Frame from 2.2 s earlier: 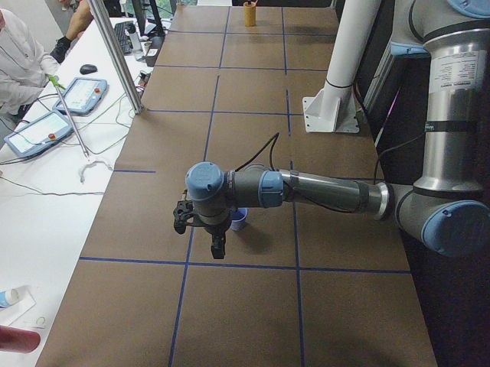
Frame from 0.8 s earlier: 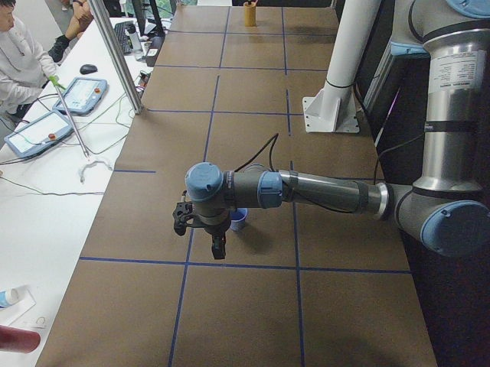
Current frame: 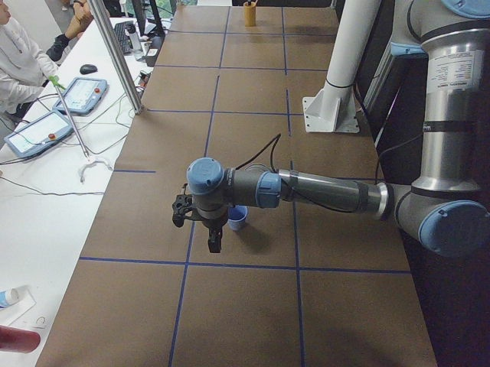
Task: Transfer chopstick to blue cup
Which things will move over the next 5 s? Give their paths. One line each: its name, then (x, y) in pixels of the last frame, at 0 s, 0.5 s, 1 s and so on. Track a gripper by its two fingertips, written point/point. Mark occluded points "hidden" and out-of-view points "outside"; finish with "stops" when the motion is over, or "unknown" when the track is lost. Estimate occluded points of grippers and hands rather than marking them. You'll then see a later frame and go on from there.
blue cup: (238, 218) (238, 218) (238, 218) (238, 218) (238, 218) (238, 191) (237, 142) (242, 125) (247, 111) (251, 103) (253, 104)
robot's left gripper: (218, 248)/(221, 221) (223, 243)/(227, 218) (228, 236)/(231, 213) (235, 232)/(238, 210) (232, 235)/(235, 214) (230, 215)/(231, 212) (233, 145)/(232, 145) (250, 105)/(250, 104) (251, 102)/(251, 102) (254, 105)/(254, 104) (250, 104)/(249, 94)

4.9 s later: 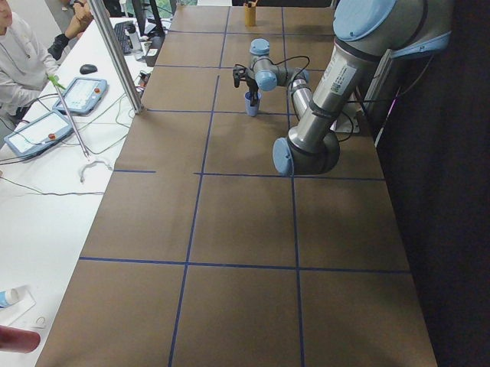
pink chopstick: (253, 8) hidden hidden hidden hidden (248, 2) (246, 4) (244, 5) (242, 7) (244, 24) (248, 44)
robot's left gripper: (253, 106)/(252, 100) (243, 101)/(240, 86) (235, 112)/(231, 96) (235, 118)/(231, 103) (235, 118)/(231, 102) (235, 117)/(231, 102) (235, 118)/(231, 102) (235, 119)/(231, 104) (235, 125)/(232, 109) stops
robot's right gripper: (251, 8)/(249, 4) (252, 4)/outside (259, 2)/outside (259, 3)/outside (260, 3)/(260, 2) outside outside outside outside (249, 12)/(249, 12) (254, 39)/(254, 38)

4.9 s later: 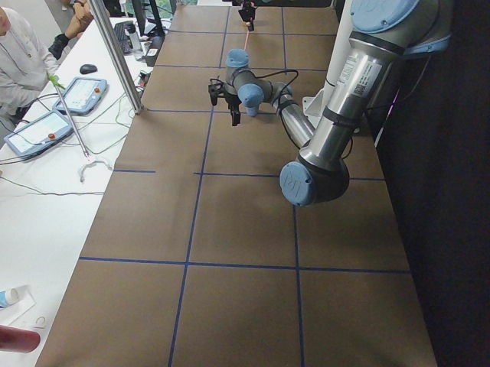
pink chopstick: (247, 41) (252, 53) (255, 64) (255, 71) (256, 78) (256, 84) (259, 90) stops
robot's left gripper: (235, 126)/(231, 110) (235, 126)/(231, 110) (235, 126)/(231, 110) (235, 126)/(231, 110) (235, 126)/(231, 111) (235, 127)/(231, 111) (236, 133)/(234, 118) (235, 152)/(236, 137) (234, 174)/(239, 157) (219, 219)/(231, 198) (218, 263)/(228, 237)
robot's right gripper: (252, 32)/(253, 32) (258, 49)/(259, 49) (259, 58)/(260, 58) (257, 69)/(258, 69) (257, 76)/(259, 75) (254, 75)/(260, 71) (242, 52)/(250, 49) (236, 36)/(241, 32) (243, 18)/(243, 12) (252, 7)/(249, 1) (257, 6)/(254, 0)

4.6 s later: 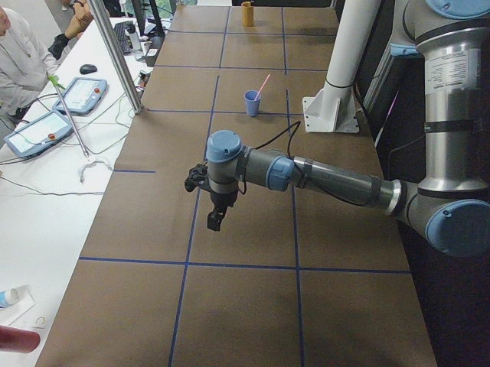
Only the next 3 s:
robot's left gripper: (218, 228)/(230, 207) (219, 265)/(228, 238) (224, 262)/(230, 234) stops

